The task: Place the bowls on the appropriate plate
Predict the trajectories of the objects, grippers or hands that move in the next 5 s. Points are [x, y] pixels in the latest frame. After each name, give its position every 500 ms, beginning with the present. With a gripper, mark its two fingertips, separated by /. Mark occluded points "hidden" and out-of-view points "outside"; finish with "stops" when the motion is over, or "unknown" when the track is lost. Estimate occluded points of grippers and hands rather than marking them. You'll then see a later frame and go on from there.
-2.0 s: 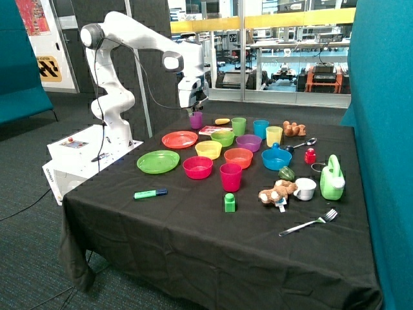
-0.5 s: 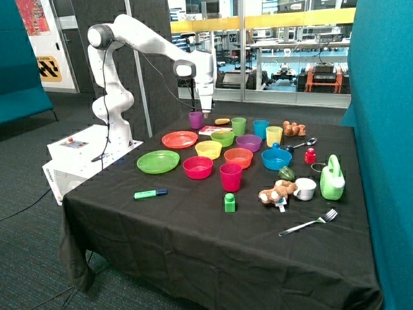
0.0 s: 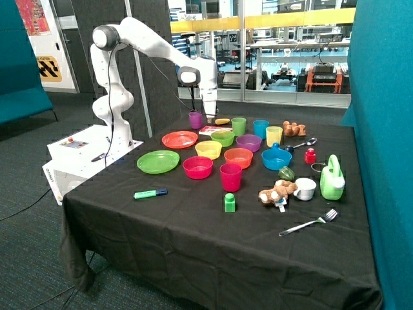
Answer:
green plastic bowl: [223, 138] [223, 138] [223, 138] [223, 138] [223, 138] [223, 138] [222, 139] [222, 139] [222, 138] [219, 130] [209, 125]
gripper: [210, 122]/[209, 120] [213, 126]/[212, 124] [216, 129]/[215, 126] [217, 132]/[216, 129] [219, 133]/[218, 131] [221, 135]/[220, 132] [221, 136]/[221, 134] [221, 136]/[221, 135] [221, 135]/[221, 134] [218, 123]/[218, 123] [207, 118]/[207, 118]

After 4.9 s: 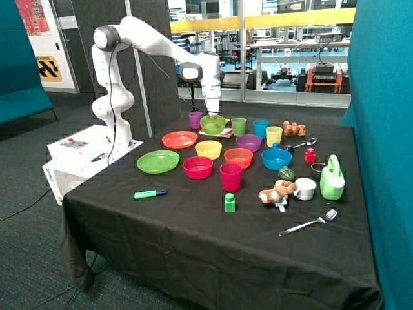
green plastic bowl: [213, 125] [194, 125] [179, 132] [168, 138] [160, 145] [156, 151] [156, 156] [158, 158] stops
gripper: [212, 119]/[212, 119] [195, 119]/[195, 119] [180, 125]/[180, 125] [169, 132]/[170, 131] [162, 138]/[162, 138] [159, 143]/[159, 143] [161, 148]/[161, 148] [162, 150]/[162, 150] [162, 151]/[162, 150] [161, 150]/[163, 148] [161, 149]/[163, 145]

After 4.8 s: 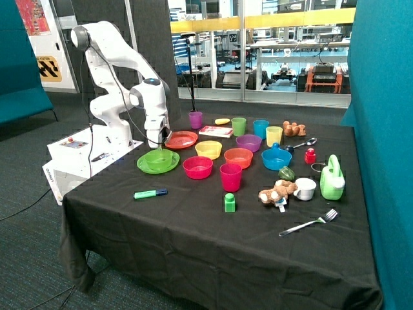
gripper: [161, 150]/[163, 146] [164, 146]/[167, 140] [175, 140]/[177, 135] [184, 137]/[187, 133] [192, 137]/[196, 133] [197, 139]/[203, 135] [205, 138]/[210, 135] [215, 139]/[219, 135] [225, 140]/[227, 136] [232, 143]/[233, 139] [234, 148]/[234, 145]

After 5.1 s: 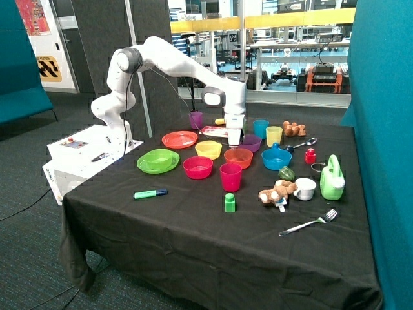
orange plastic bowl: [238, 158] [238, 158] [238, 158] [236, 159] [232, 159] [231, 150] [225, 139] [213, 131] [201, 126] [193, 122] [191, 120]
gripper: [234, 149]/[234, 146] [234, 152]/[233, 149] [233, 154]/[233, 150] [232, 154]/[232, 153] [231, 153]/[231, 152] [230, 142]/[230, 142] [224, 131]/[224, 131] [210, 122]/[210, 122] [198, 119]/[198, 119] [191, 117]/[190, 117] [187, 115]/[187, 114]

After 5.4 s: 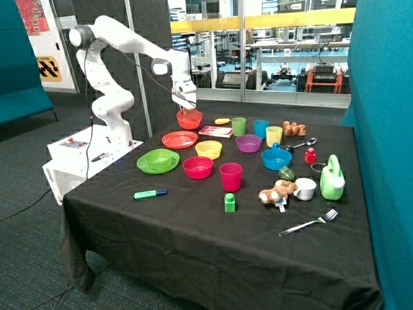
orange plastic bowl: [189, 119] [186, 123] [183, 129] [182, 133] [181, 133] [180, 134] [180, 136] stops
gripper: [185, 114]/[185, 114] [182, 119]/[181, 119] [179, 126]/[179, 126] [179, 128]/[179, 128] [177, 129]/[177, 128] [177, 129]/[177, 129] [177, 130]/[177, 129] [178, 131]/[176, 129] [180, 132]/[176, 127] [180, 129]/[175, 123] [180, 127]/[178, 122]

